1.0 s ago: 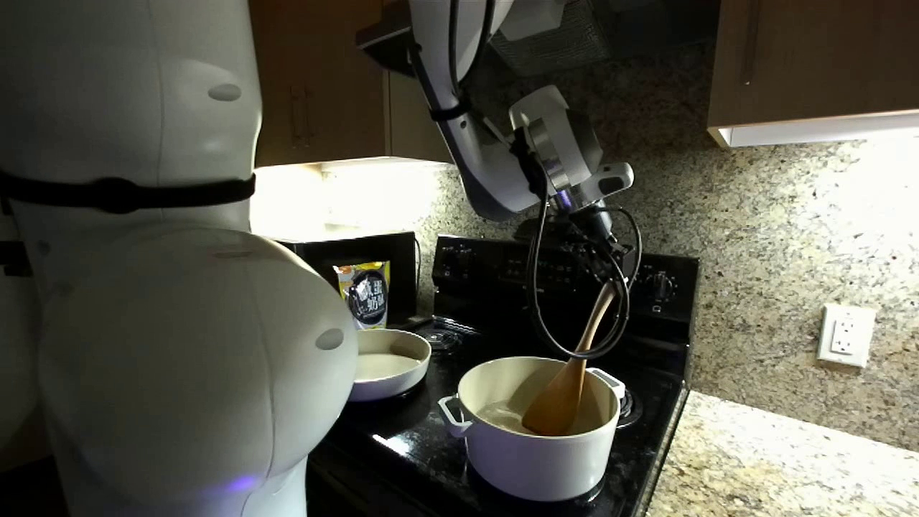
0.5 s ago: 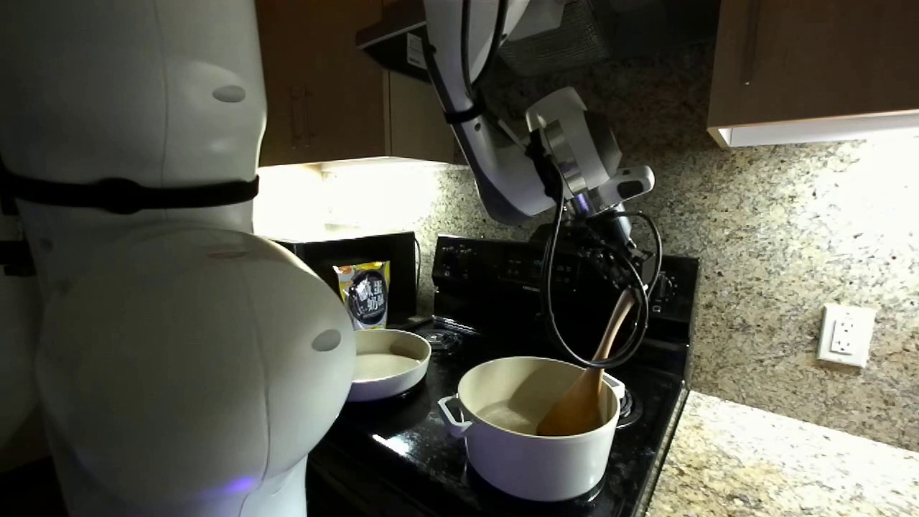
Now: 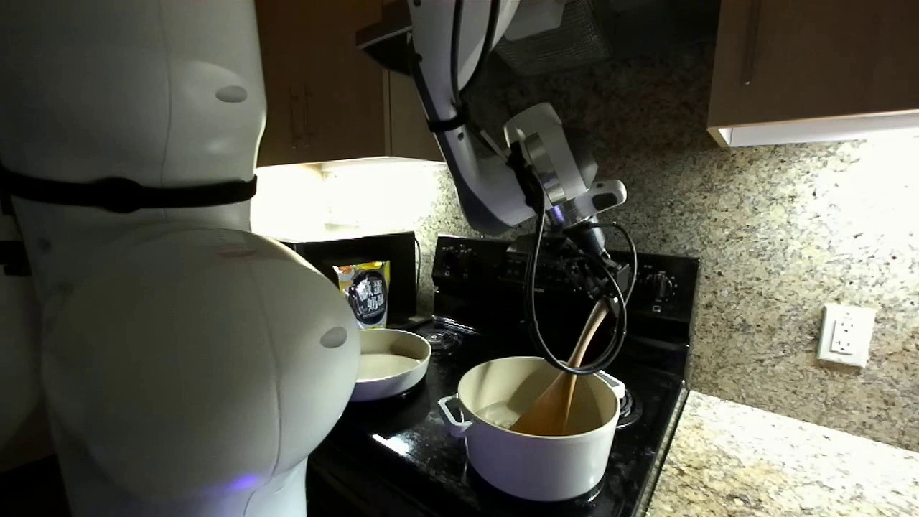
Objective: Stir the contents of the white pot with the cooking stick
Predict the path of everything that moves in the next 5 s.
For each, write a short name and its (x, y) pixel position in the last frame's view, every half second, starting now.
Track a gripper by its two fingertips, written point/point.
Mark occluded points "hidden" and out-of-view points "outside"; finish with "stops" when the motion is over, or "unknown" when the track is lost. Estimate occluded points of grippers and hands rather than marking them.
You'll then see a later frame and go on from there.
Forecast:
wooden spoon: (560, 388) (571, 386) (582, 385) (574, 393) (556, 392) (557, 392) (560, 396) (559, 395) (552, 390) (571, 392) (567, 392)
gripper: (618, 312)/(608, 310) (609, 304)/(599, 302) (645, 311)/(635, 308) (648, 327)/(638, 324) (615, 326)/(605, 323) (627, 321)/(617, 318) (644, 330)/(634, 327) (612, 340)/(602, 337) (611, 321)/(602, 319) (640, 320)/(630, 317) (639, 331)/(629, 329)

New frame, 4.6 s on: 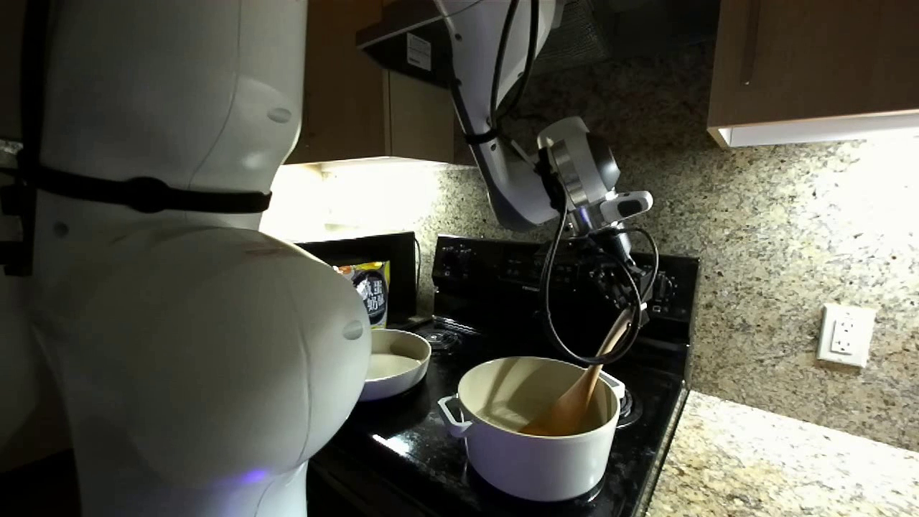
wooden spoon: (576, 392) (565, 392) (554, 392) (550, 393) (559, 397) (562, 402) (563, 406) stops
gripper: (644, 322)/(634, 320) (633, 332)/(623, 330) (603, 326)/(593, 325) (613, 324)/(603, 322) (633, 336)/(624, 332) (643, 355)/(634, 350) (652, 363)/(637, 354) (658, 358)/(628, 341) (658, 371)/(612, 347) (710, 376)/(630, 360) (715, 361)/(621, 361)

